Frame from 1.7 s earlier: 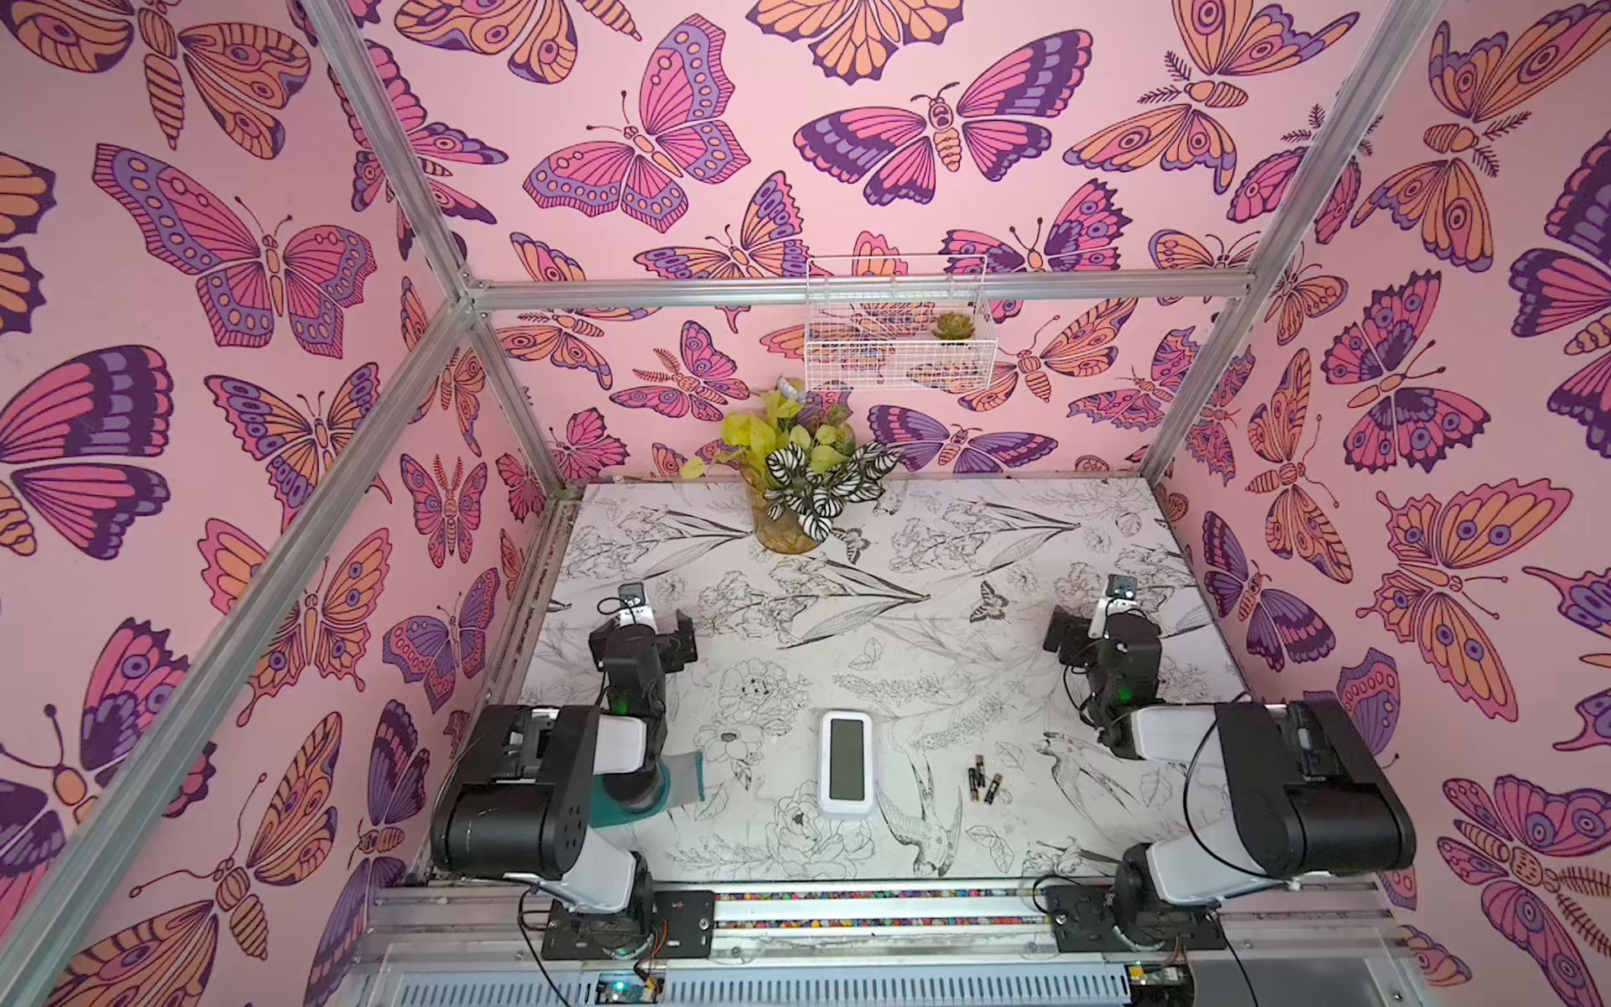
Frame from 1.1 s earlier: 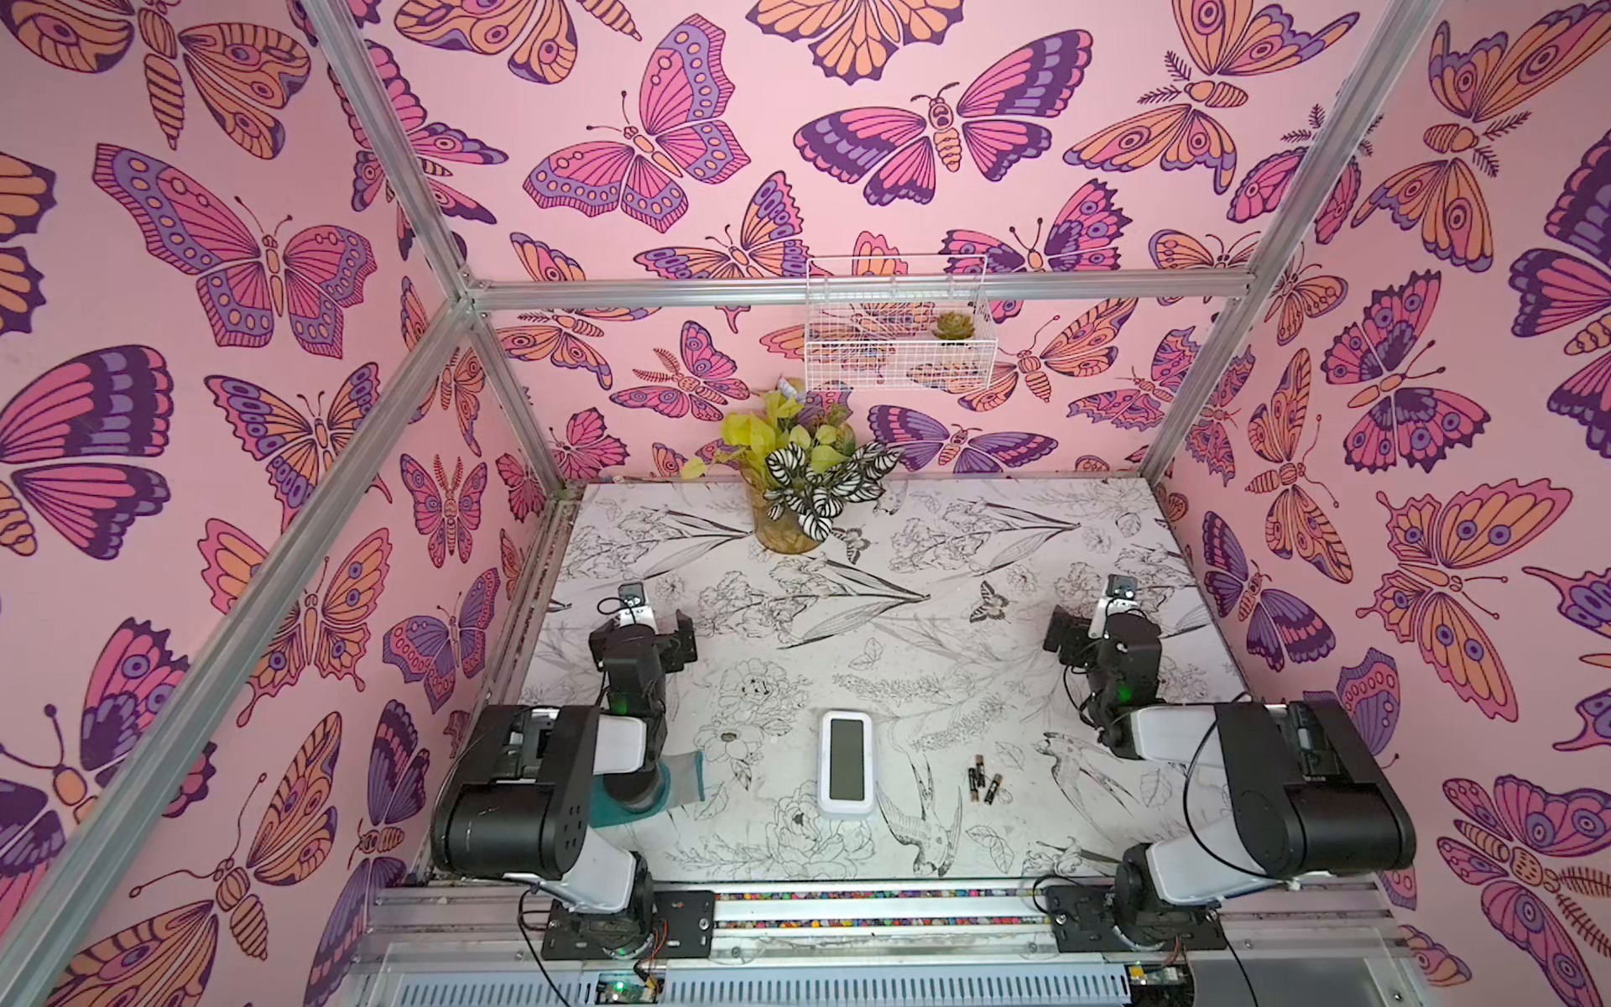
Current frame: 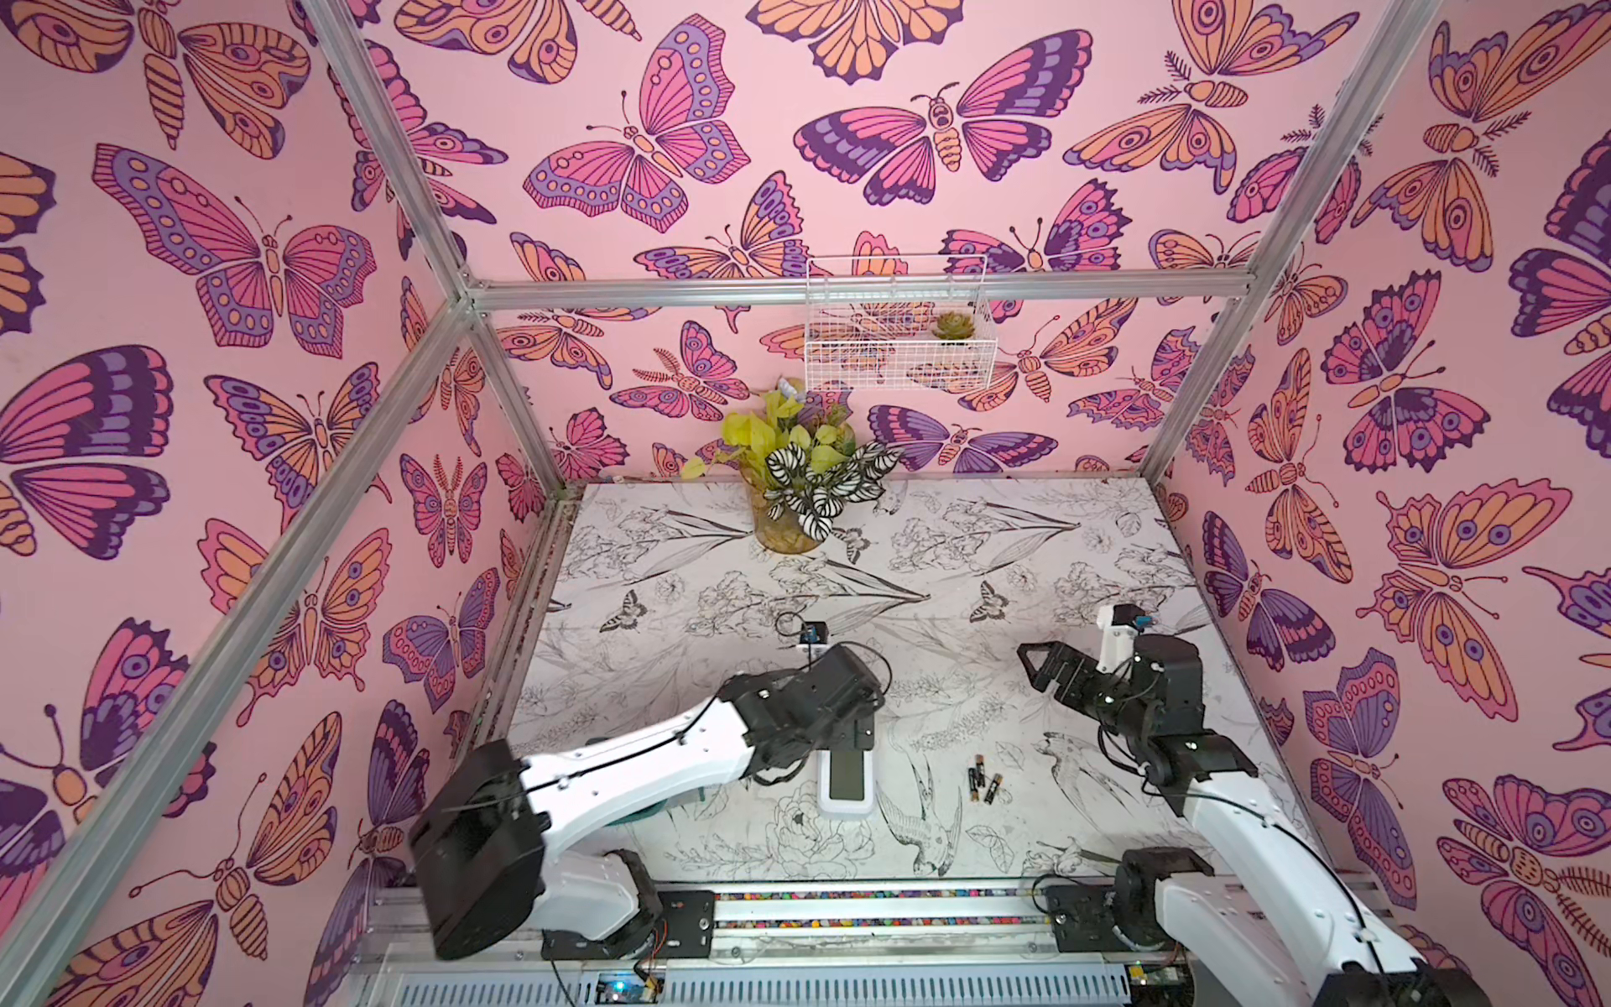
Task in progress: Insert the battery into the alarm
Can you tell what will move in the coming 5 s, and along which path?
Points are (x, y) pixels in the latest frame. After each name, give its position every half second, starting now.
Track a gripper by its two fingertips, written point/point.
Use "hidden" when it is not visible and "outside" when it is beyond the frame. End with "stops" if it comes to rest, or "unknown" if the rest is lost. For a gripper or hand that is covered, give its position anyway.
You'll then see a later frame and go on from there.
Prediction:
white rectangular alarm clock: (846, 760) (846, 761) (846, 762) (853, 766) (867, 732) (878, 700) (877, 694) (871, 692) (869, 692) (868, 692) hidden
robot's left gripper: (795, 711)/(863, 713) (809, 760)/(877, 763) (814, 765)/(878, 769) (826, 763)/(878, 765) (854, 733)/(897, 713) (859, 711)/(890, 683) (871, 713)/(899, 683) (861, 707)/(889, 677) (865, 713)/(892, 683) (837, 716)/(874, 677) (719, 749)/(761, 704)
robot's right gripper: (1024, 648)/(1068, 671) (1020, 651)/(1064, 673) (1014, 655)/(1058, 677) (1007, 654)/(1051, 674) (934, 700)/(975, 695) (914, 736)/(951, 727) (880, 732)/(912, 721) (875, 716)/(897, 711) (867, 722)/(895, 714) (887, 713)/(914, 706) (890, 714)/(919, 702)

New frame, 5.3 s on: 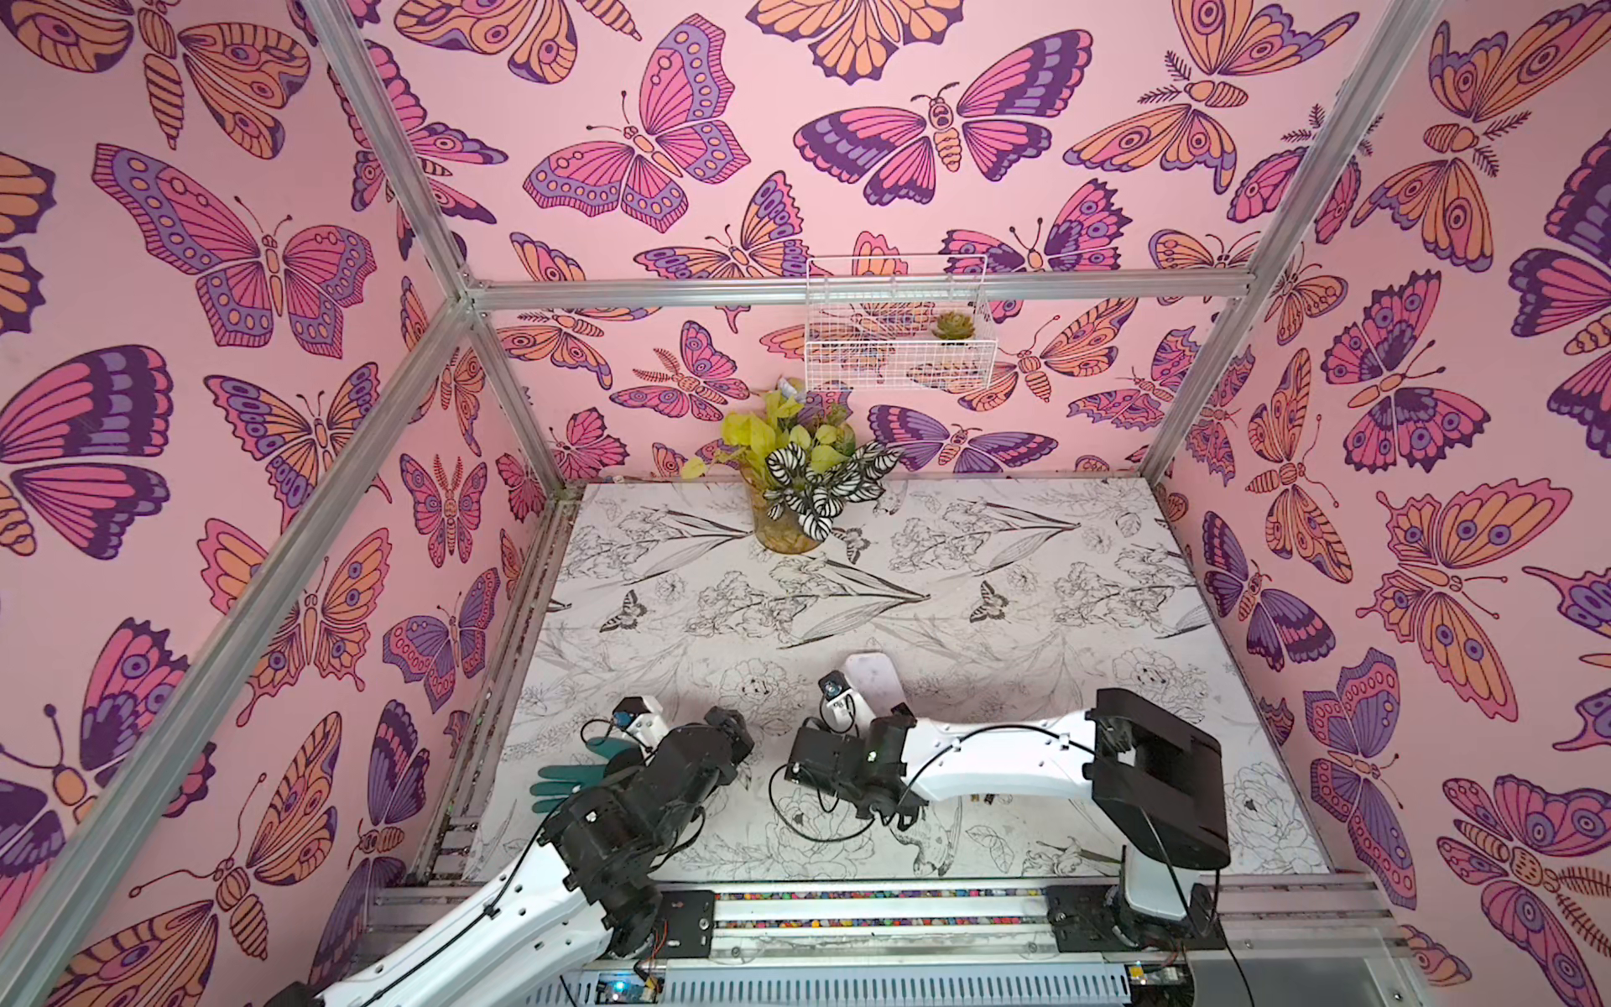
robot's left gripper: (692, 762)/(737, 715) (717, 755)/(767, 716) (801, 706)/(844, 680) (819, 704)/(855, 681) (819, 713)/(849, 697) (819, 725)/(848, 709) (818, 725)/(847, 710) stops
robot's right gripper: (856, 745)/(901, 720) (840, 725)/(889, 705) (906, 690)/(917, 691) (884, 729)/(894, 729) (867, 703)/(899, 706) (858, 697)/(884, 704) (860, 700)/(878, 705) (867, 697)/(876, 700) (874, 700)/(879, 702) (884, 698)/(884, 698) (927, 698)/(928, 698)

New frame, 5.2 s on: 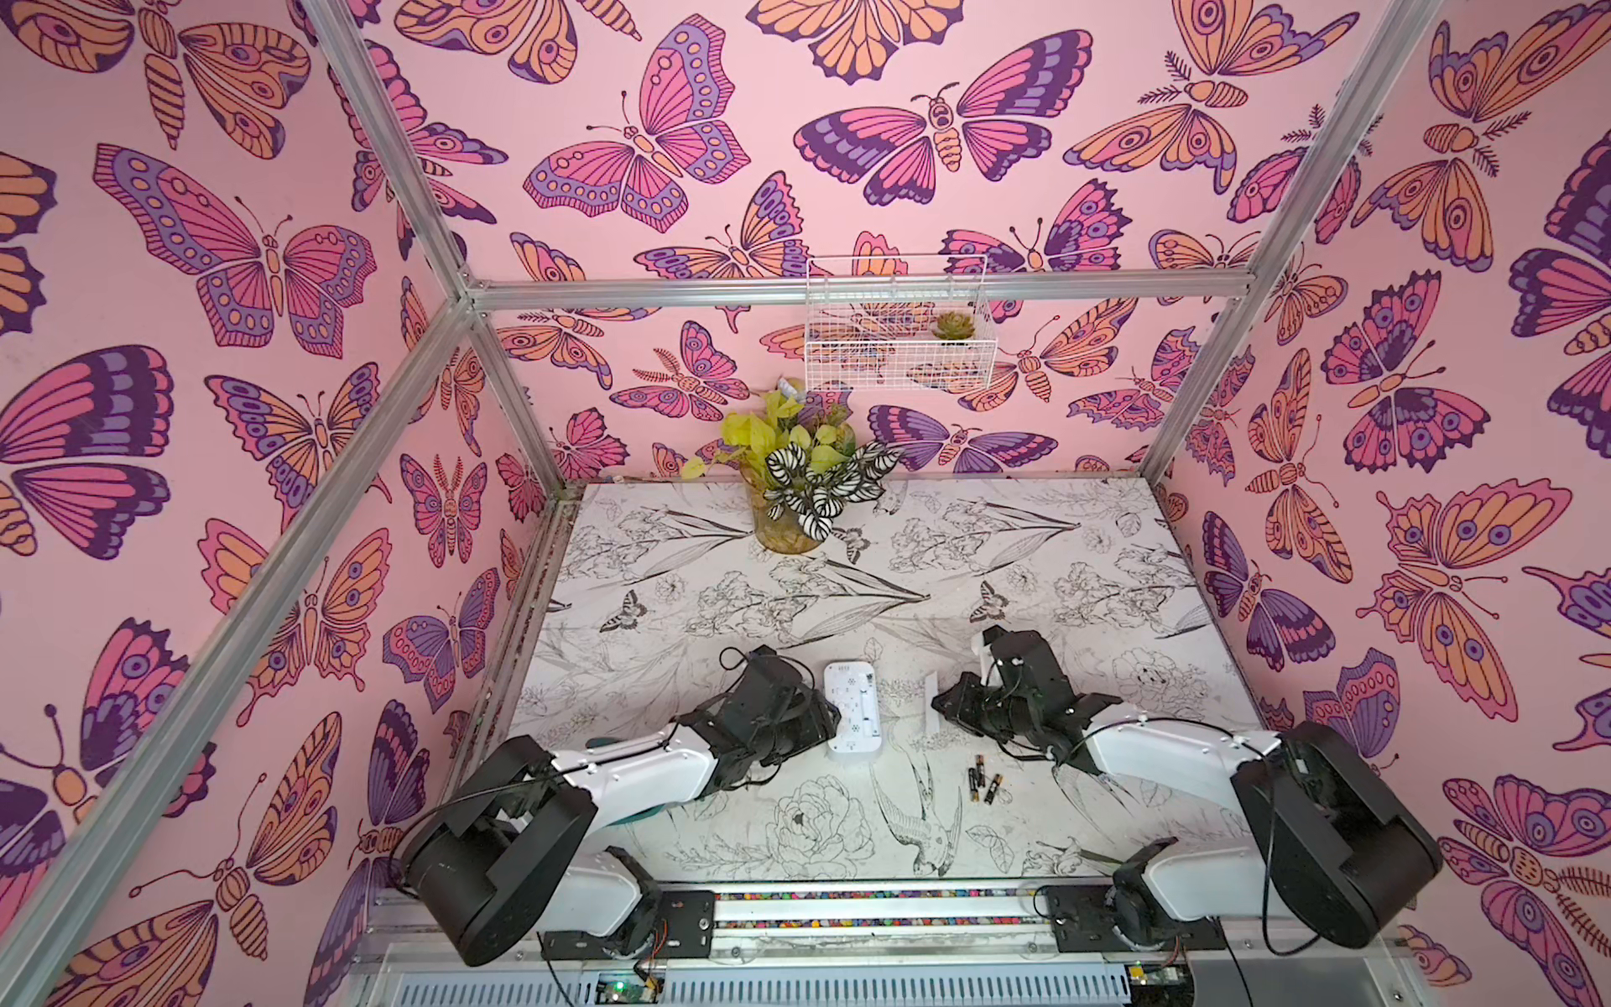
robot's right gripper: (934, 702)/(935, 703) (963, 713)/(980, 720) (1002, 764)/(1014, 768) (999, 792)/(1010, 795) (988, 785)/(1000, 789) (989, 788)/(999, 790) (990, 786)/(995, 788) (934, 723)/(939, 724) (861, 698)/(865, 698) stops

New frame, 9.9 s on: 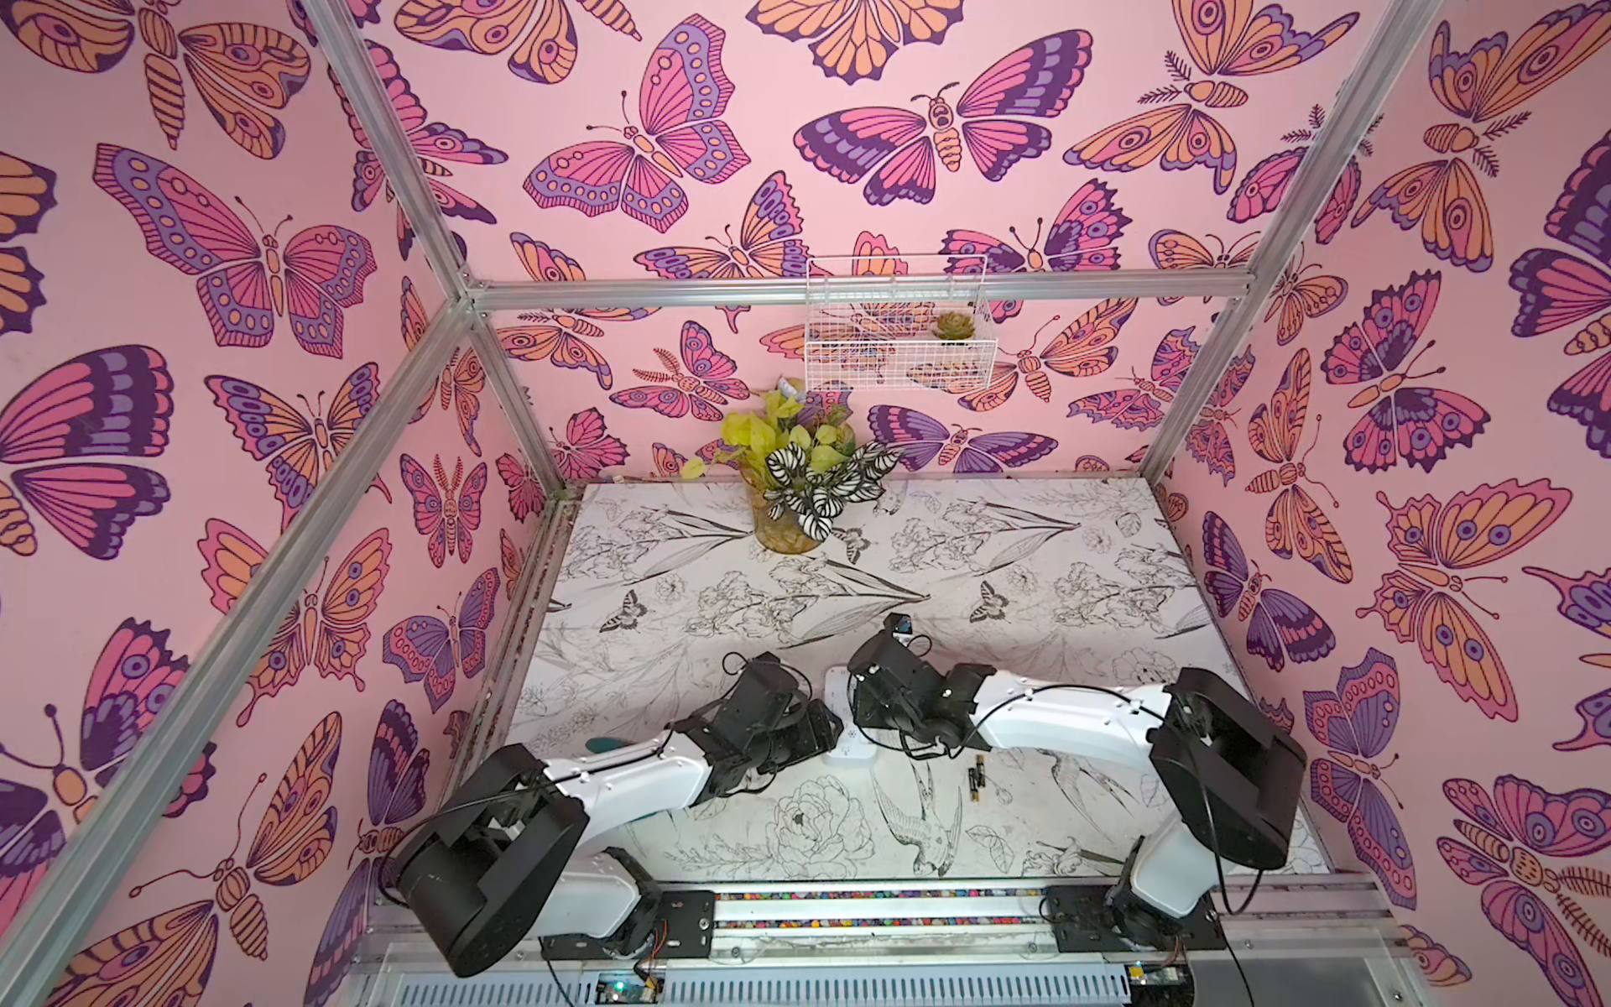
black and copper battery: (979, 770) (979, 770) (979, 770) (979, 770) (979, 770) hidden hidden hidden hidden (945, 697) (941, 695)
robot's left gripper: (805, 741)/(841, 726) (805, 740)/(841, 725) (808, 739)/(843, 724) (807, 739)/(842, 724) (797, 742)/(839, 725) (801, 737)/(843, 722) (802, 738)/(844, 723) (805, 739)/(847, 725) (867, 709)/(907, 721) (934, 701)/(954, 722) (943, 703)/(957, 717)
robot's right gripper: (863, 696)/(867, 697) (860, 695)/(861, 695) (861, 703)/(861, 703) (868, 707)/(876, 708) (970, 728)/(988, 730) (974, 755)/(986, 756) (974, 759)/(983, 760) (981, 759)/(987, 760) (969, 704)/(974, 705) (940, 674)/(944, 674) (937, 672)/(940, 672)

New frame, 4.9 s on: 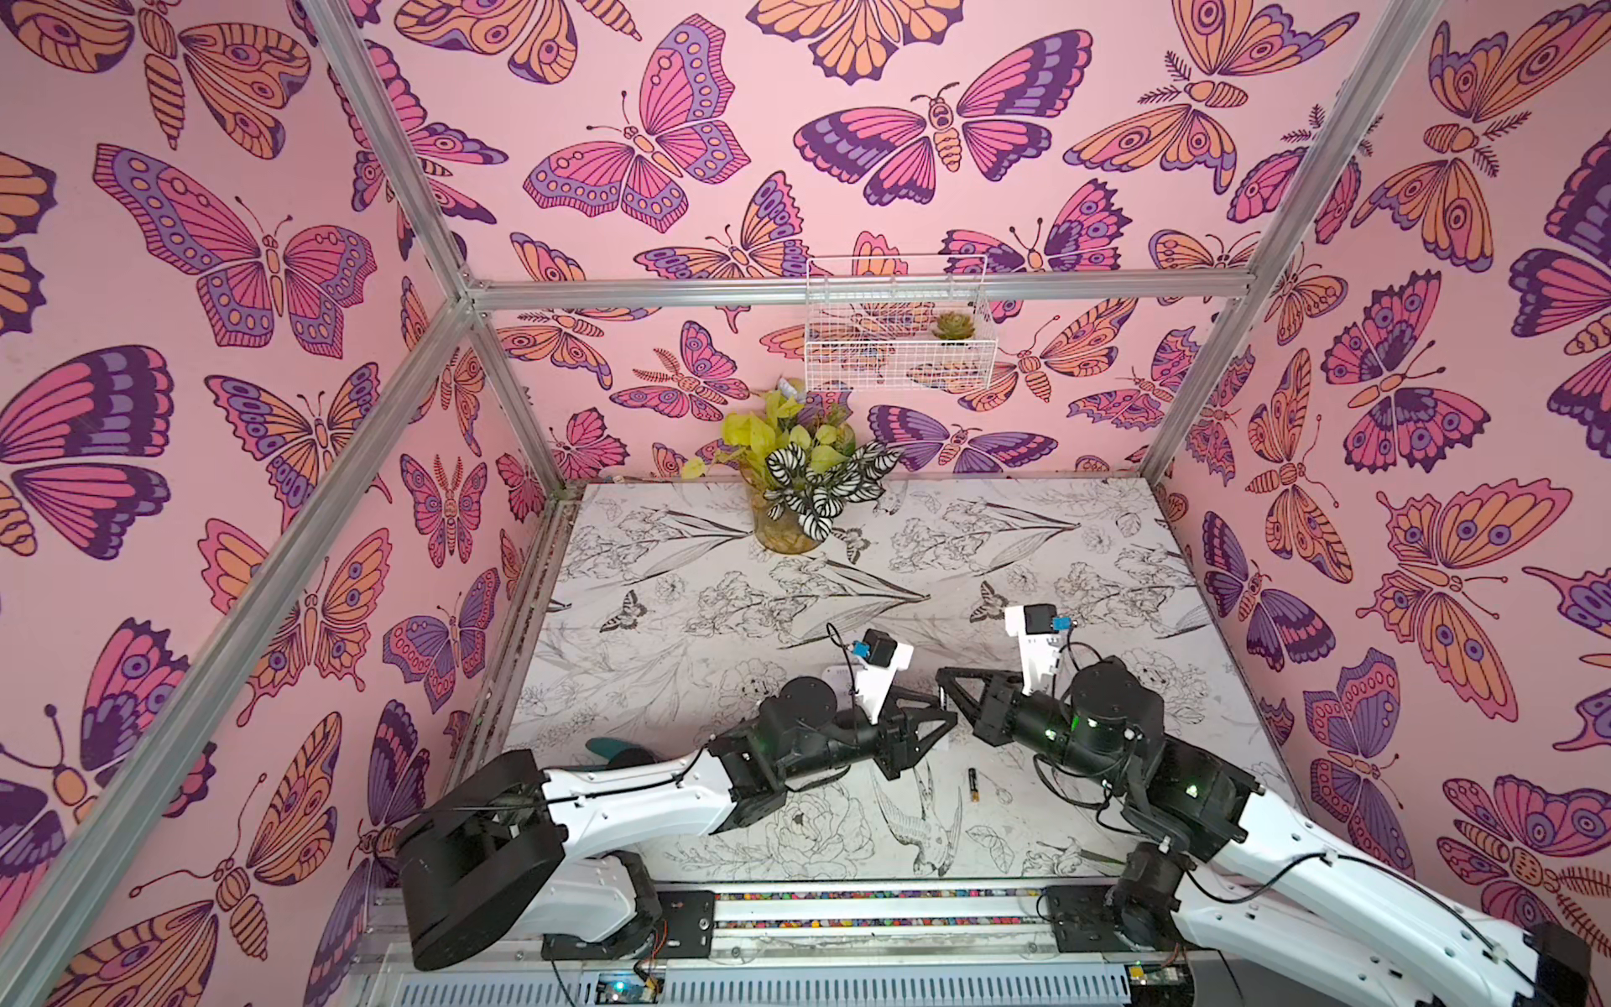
robot's left gripper: (943, 703)/(957, 717) (942, 699)/(956, 712) (940, 693)/(950, 702) (940, 696)/(950, 705) (930, 691)/(935, 696) (906, 666)/(907, 673) (911, 677)/(909, 681) (911, 678)/(909, 681) (911, 679)/(908, 682) (912, 669)/(907, 686) (805, 622)/(859, 654)
robot's right gripper: (937, 672)/(940, 672) (937, 671)/(940, 671) (935, 671)/(938, 671) (933, 671)/(936, 671) (933, 678)/(950, 676) (943, 659)/(968, 663) (923, 698)/(940, 692) (909, 705)/(917, 701) (911, 702)/(918, 699) (915, 695)/(919, 693) (939, 729)/(944, 729)

